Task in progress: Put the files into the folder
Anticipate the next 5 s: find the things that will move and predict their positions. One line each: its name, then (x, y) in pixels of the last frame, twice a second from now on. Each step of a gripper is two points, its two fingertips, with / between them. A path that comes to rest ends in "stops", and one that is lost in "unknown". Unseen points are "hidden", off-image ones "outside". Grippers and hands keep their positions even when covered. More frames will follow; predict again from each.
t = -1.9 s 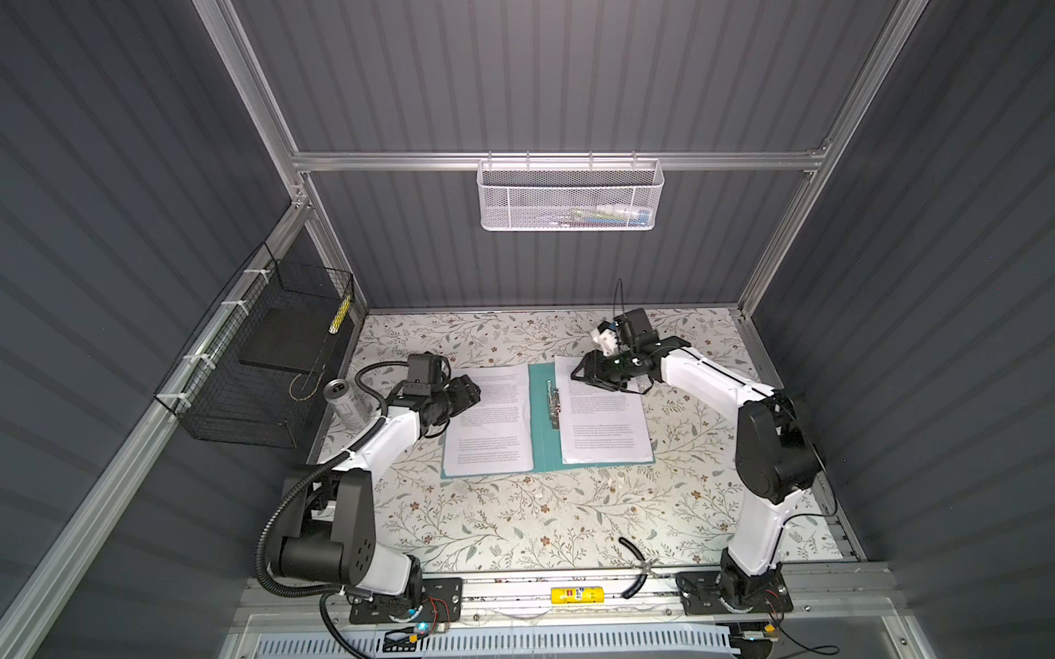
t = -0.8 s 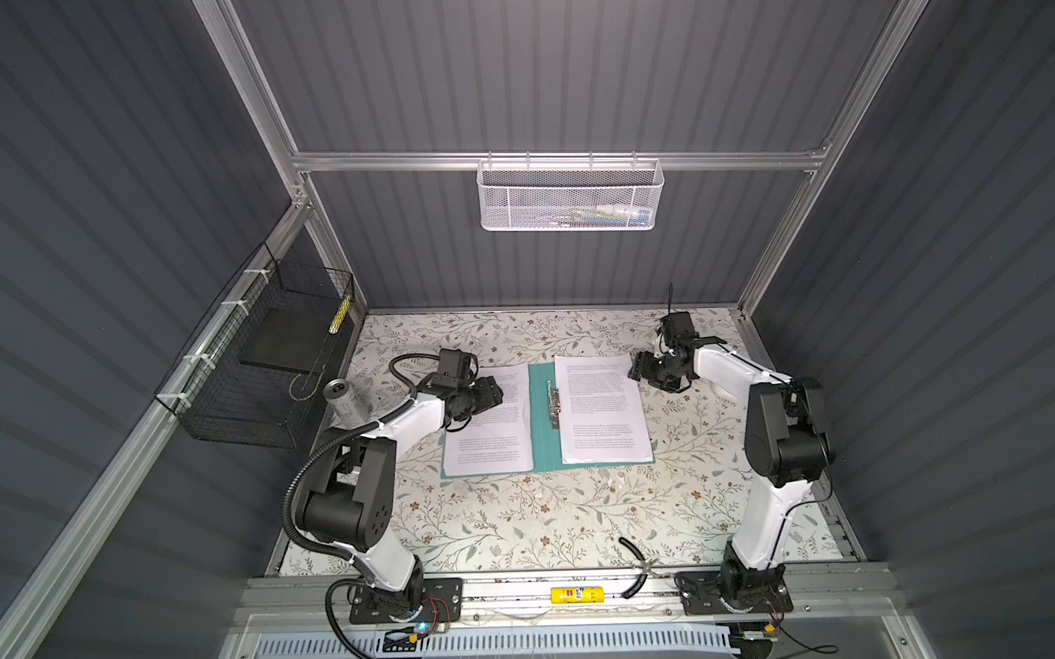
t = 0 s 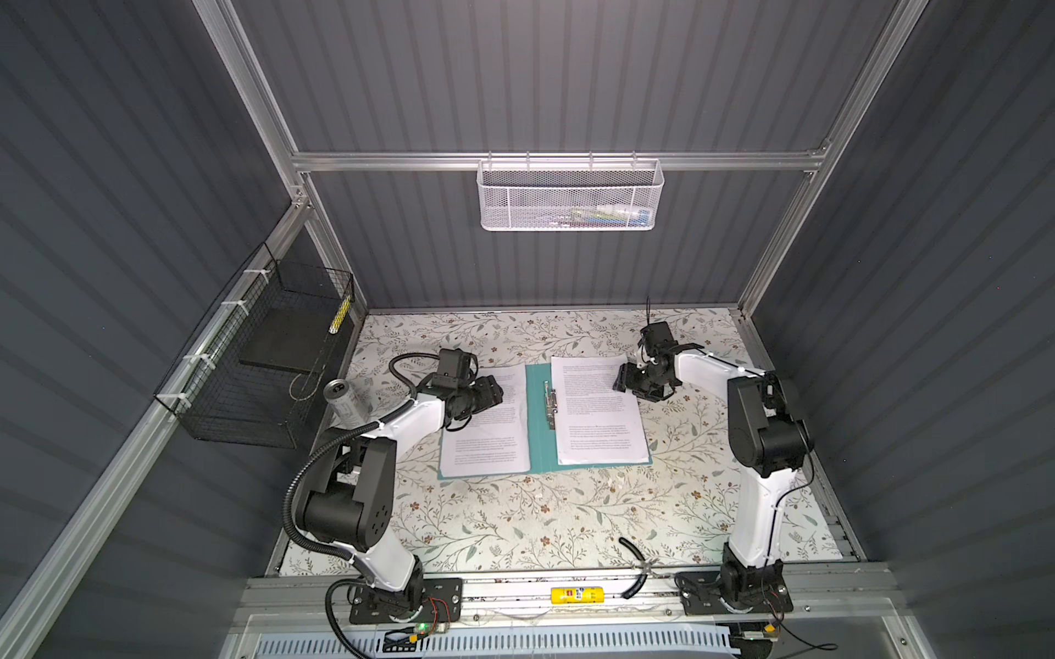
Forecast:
left gripper: (501, 400)/(501, 390) (501, 404)/(501, 394) (501, 405)/(501, 395) (501, 405)/(501, 395) (505, 404)/(506, 394) (521, 397)/(522, 388) (539, 389)/(541, 380) (554, 382)/(557, 374) (557, 381)/(560, 374) stops
right gripper: (613, 386)/(622, 392) (610, 387)/(618, 392) (607, 386)/(615, 392) (604, 384)/(612, 391) (595, 358)/(604, 364) (589, 353)/(598, 361) stops

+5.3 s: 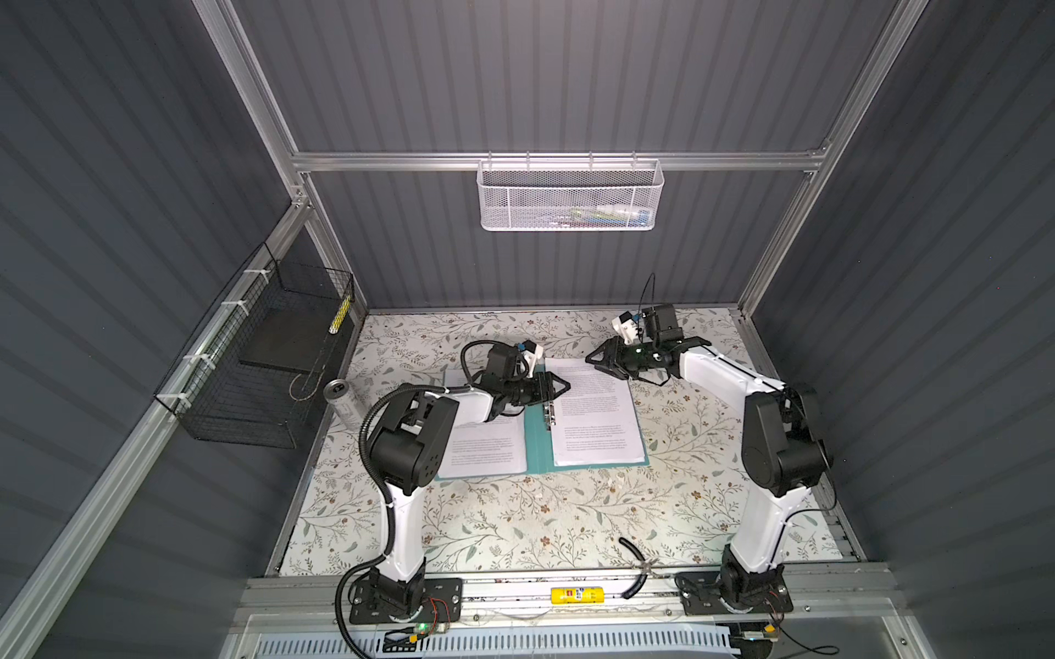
left gripper: (567, 390)/(570, 384) (557, 390)/(562, 381) (541, 422)/(546, 412) (530, 427)/(535, 417) (519, 429)/(524, 419) stops
right gripper: (585, 359)/(595, 367) (566, 381)/(574, 389) (548, 404)/(556, 412) (543, 409)/(551, 417) (542, 410)/(551, 417) (544, 414)/(552, 420) stops

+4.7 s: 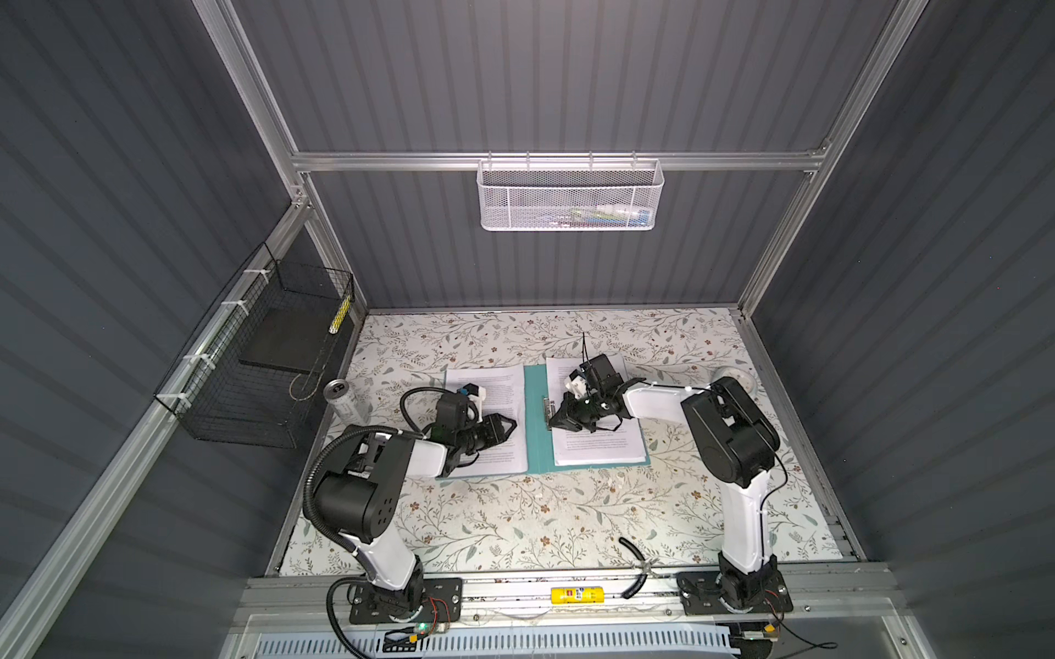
left gripper: (513, 432)/(518, 422) (510, 429)/(515, 419) (509, 428)/(514, 418) (509, 428)/(514, 418) (512, 428)/(517, 420) (513, 428)/(518, 420) (514, 426)/(519, 418) (511, 423)/(516, 415) (511, 421)/(516, 413) (505, 416)/(510, 407) (494, 391)/(497, 378)
right gripper: (549, 422)/(557, 427) (545, 419)/(553, 424) (541, 418)/(550, 425) (537, 420)/(545, 425) (538, 423)/(547, 428) (539, 423)/(547, 428) (544, 423)/(552, 428) (537, 417)/(545, 422) (534, 416)/(543, 421) (538, 404)/(548, 412) (527, 382)/(535, 389)

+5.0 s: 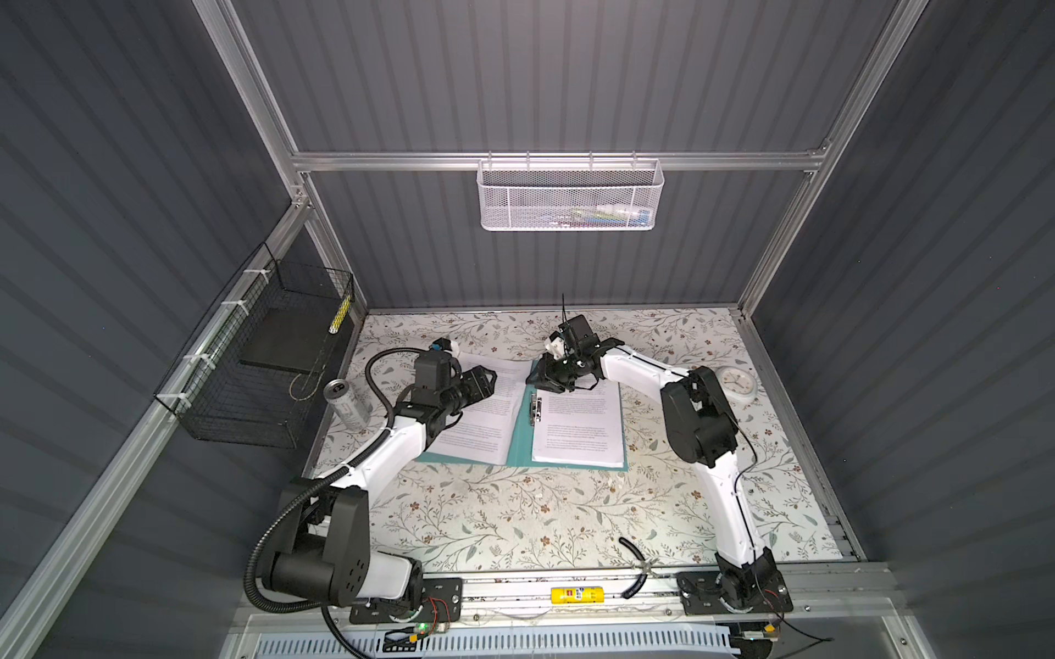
teal folder: (523, 410) (523, 410) (523, 410) (523, 410) (523, 410) (523, 410) (523, 410) (523, 410) (529, 411) (541, 412) (546, 411)
white printed sheets: (579, 409) (579, 409) (579, 409) (579, 409) (579, 409) (579, 409) (579, 409) (579, 409) (584, 410) (596, 412) (600, 411)
left gripper: (493, 389)/(496, 376) (488, 397)/(490, 382) (487, 401)/(489, 386) (484, 403)/(487, 388) (481, 402)/(482, 385) (478, 398)/(477, 380) (474, 395)/(471, 376) (462, 393)/(457, 380) (456, 400)/(453, 390) (460, 417)/(459, 407) (465, 421)/(468, 412)
right gripper: (526, 381)/(534, 387) (521, 386)/(530, 391) (514, 383)/(524, 390) (511, 381)/(519, 388) (538, 381)/(548, 388) (581, 382)/(594, 390) (622, 382)/(636, 392) (622, 384)/(637, 395) (626, 388)/(642, 401) (636, 393)/(651, 408) (635, 381)/(649, 394)

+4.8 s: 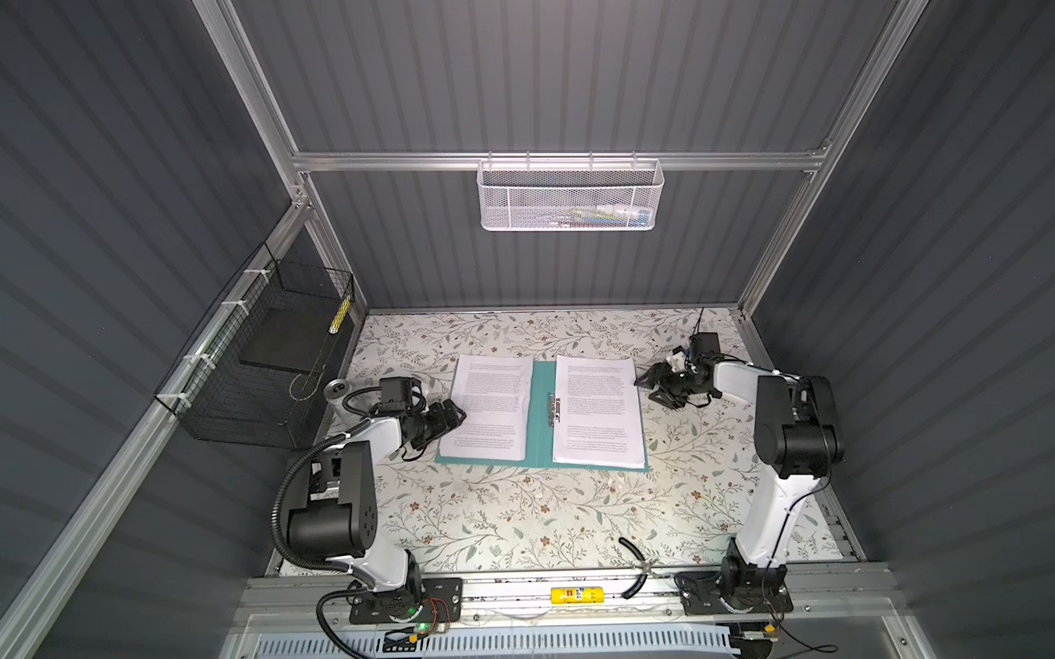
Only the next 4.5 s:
teal folder: (542, 412) (554, 410) (547, 409) (554, 408) (572, 411) (588, 414) stops
left gripper: (463, 420)/(465, 412) (468, 422)/(473, 414) (470, 410)/(481, 397) (500, 412)/(512, 398) (575, 418)/(583, 407) (632, 424)/(637, 414) (579, 424)/(581, 405) (526, 425)/(525, 396) (467, 428)/(464, 406) (449, 426)/(444, 405)
right gripper: (635, 382)/(649, 395) (635, 377)/(648, 390) (628, 381)/(643, 394) (629, 382)/(643, 396) (636, 386)/(650, 402) (641, 388)/(654, 406) (624, 382)/(639, 397) (608, 376)/(624, 388) (638, 355)/(648, 375) (684, 382)/(683, 404)

